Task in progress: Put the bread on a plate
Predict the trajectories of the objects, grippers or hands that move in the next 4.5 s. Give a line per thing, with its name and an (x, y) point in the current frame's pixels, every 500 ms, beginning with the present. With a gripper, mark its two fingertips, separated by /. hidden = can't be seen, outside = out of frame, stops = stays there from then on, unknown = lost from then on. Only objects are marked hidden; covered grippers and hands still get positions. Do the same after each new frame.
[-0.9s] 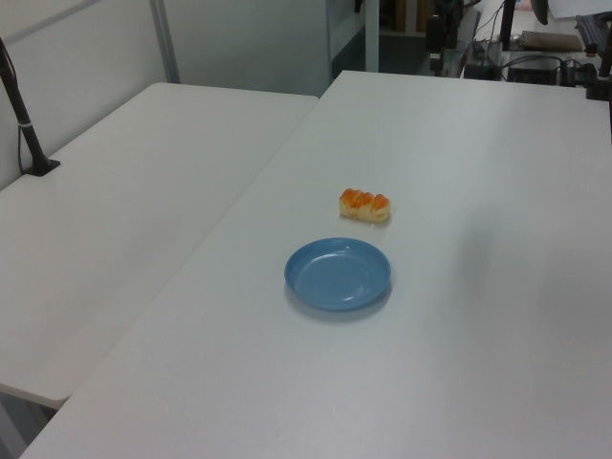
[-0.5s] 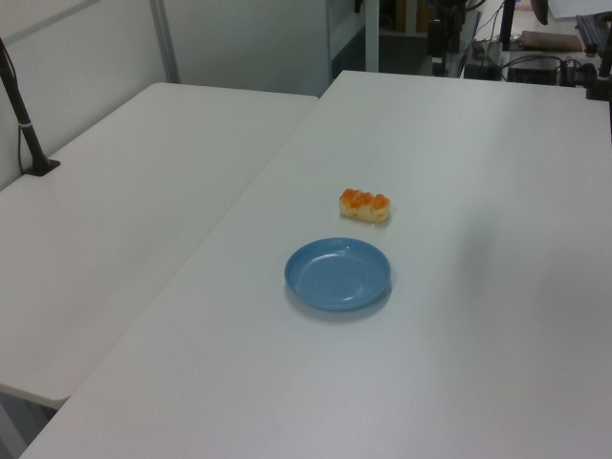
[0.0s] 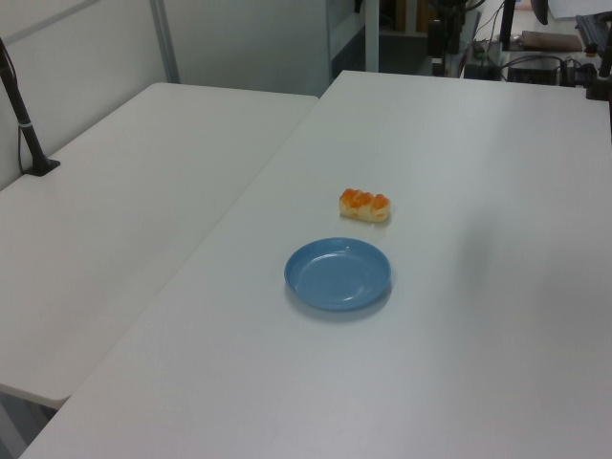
bread roll with orange top: (364, 206) (364, 206) (364, 206) (364, 206) (364, 206) (360, 207) (347, 210) (339, 252) (338, 262) (338, 263)
gripper: (453, 54)/(439, 74) (426, 60)/(410, 77) (388, 120)/(373, 139) (373, 179)/(357, 200) (373, 196)/(357, 216) (365, 205)/(356, 217) (351, 208)/(341, 221) (343, 251)/(333, 268) (343, 244)/(326, 272) (374, 147)/(357, 172)

